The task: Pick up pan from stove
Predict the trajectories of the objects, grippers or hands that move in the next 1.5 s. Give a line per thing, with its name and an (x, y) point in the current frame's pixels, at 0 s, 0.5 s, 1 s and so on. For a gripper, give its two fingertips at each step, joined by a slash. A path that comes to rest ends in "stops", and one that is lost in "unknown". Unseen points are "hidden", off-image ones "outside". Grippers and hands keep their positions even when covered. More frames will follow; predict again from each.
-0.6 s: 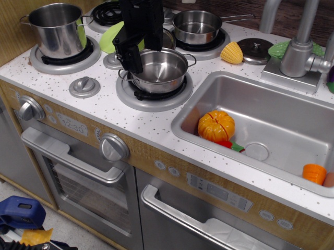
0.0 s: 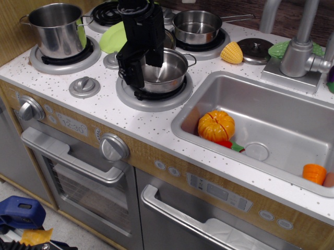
black robot gripper: (138, 87)/(155, 66) (139, 93)/(153, 72) (143, 99)/(150, 82) (142, 95)/(146, 85)

